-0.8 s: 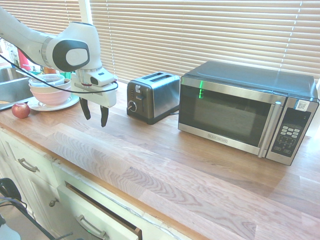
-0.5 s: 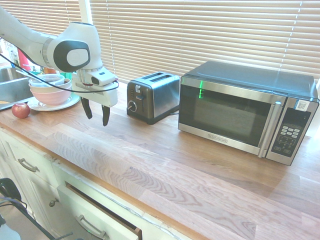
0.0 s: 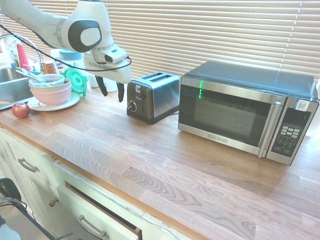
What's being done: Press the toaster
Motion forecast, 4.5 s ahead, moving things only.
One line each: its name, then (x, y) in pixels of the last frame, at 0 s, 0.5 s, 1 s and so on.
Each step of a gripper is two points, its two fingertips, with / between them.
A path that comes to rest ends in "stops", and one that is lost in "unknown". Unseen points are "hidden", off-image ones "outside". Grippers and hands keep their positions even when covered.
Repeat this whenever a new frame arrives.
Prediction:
black toaster lever: (139, 98) (139, 98) (139, 98) (139, 98) (139, 98) (139, 98) (139, 98) (139, 98) (140, 104) (140, 107)
gripper: (120, 99)/(106, 94) (140, 91)/(126, 85) (145, 91)/(132, 85) (147, 92)/(133, 87) (144, 92)/(136, 89) (139, 90)/(136, 89) (139, 90)/(139, 90) (141, 92)/(141, 92) (143, 99)/(143, 99) (143, 102)/(143, 102)

